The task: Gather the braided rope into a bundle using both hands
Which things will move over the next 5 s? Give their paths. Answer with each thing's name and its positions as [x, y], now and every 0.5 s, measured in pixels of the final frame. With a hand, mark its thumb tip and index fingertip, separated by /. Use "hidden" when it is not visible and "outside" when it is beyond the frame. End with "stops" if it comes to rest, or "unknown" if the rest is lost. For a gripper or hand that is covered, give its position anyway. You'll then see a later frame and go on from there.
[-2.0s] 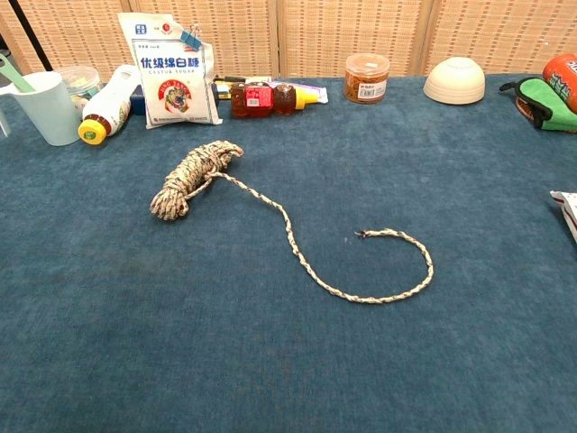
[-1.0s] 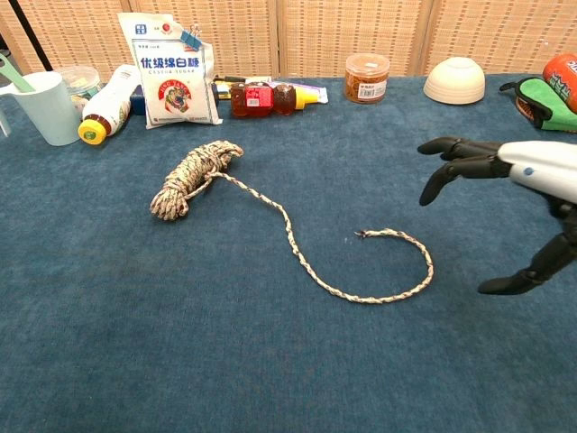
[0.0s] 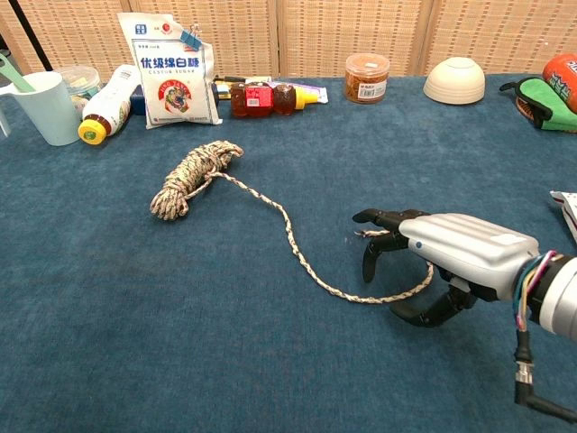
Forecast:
braided rope: [247, 200] [247, 200] [247, 200] [247, 200] [248, 197] [249, 191] [250, 185] [253, 182] [257, 179] stops
left robot hand: outside outside outside outside outside outside [51, 161]/[83, 51] [157, 205]/[175, 116] [190, 210]/[196, 130] [186, 209]/[190, 132] [181, 214]/[185, 139]
right robot hand: [393, 308]/[368, 279] [389, 309]/[369, 286] [386, 309]/[377, 298] [384, 305]/[383, 297] [383, 285]/[382, 278] [389, 246]/[388, 237] [411, 194]/[412, 184] [430, 179]/[432, 170] [452, 169]/[453, 161] [457, 169]/[459, 160] [464, 163]/[466, 154]

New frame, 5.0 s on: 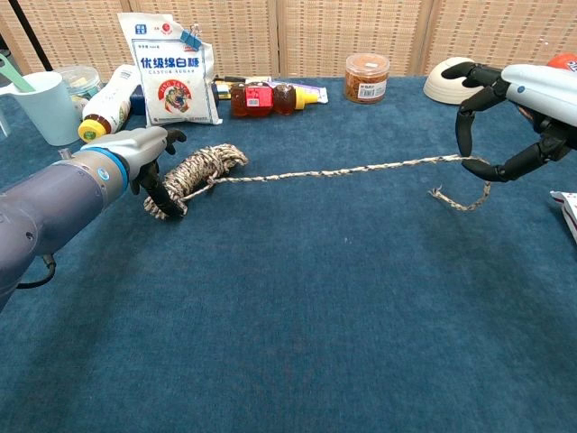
braided rope: [260, 179] [261, 187] [266, 161] [279, 151] [299, 160] [304, 182] [307, 184] [308, 163] [310, 137] [305, 102] [298, 90]
left robot hand: [181, 214]/[185, 139] [185, 208]/[188, 170] [191, 173]/[197, 137] [213, 175]/[226, 139] [246, 193]/[263, 156] [262, 214]/[283, 177] [263, 218]/[286, 179] [261, 197]/[282, 152] [266, 168]/[281, 117] [270, 127]/[276, 75] [266, 111]/[270, 63]
right robot hand: [464, 163]/[466, 154] [466, 161]/[469, 152] [464, 150]/[467, 141] [436, 69]/[437, 61] [380, 0]/[375, 0] [339, 0]/[334, 0] [351, 0]/[347, 0] [391, 45]/[392, 40] [403, 110]/[406, 101] [403, 155]/[405, 147] [408, 171]/[410, 162]

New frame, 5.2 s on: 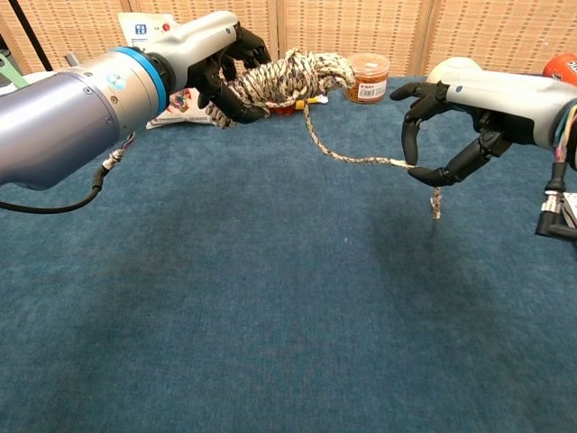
braided rope: [296, 94] [298, 108] [313, 143] [329, 165] [329, 135] [326, 102] [325, 87] [323, 85] [327, 88] [326, 80] [318, 66]
left robot hand: [263, 114]/[268, 67] [267, 130]/[276, 85] [278, 166]/[295, 126] [289, 189]/[312, 150] [291, 152]/[317, 109] [291, 110]/[318, 63] [291, 92]/[311, 44] [291, 94]/[297, 42] [299, 95]/[296, 40] [300, 88]/[289, 32] [292, 79]/[272, 23]
right robot hand: [409, 171]/[412, 162] [384, 120]/[386, 110] [345, 70]/[347, 60] [332, 61]/[333, 52] [335, 106]/[336, 98] [342, 155]/[342, 147] [356, 175]/[357, 167] [340, 175]/[342, 167] [328, 172]/[331, 164] [340, 175]/[338, 154] [364, 184]/[356, 141]

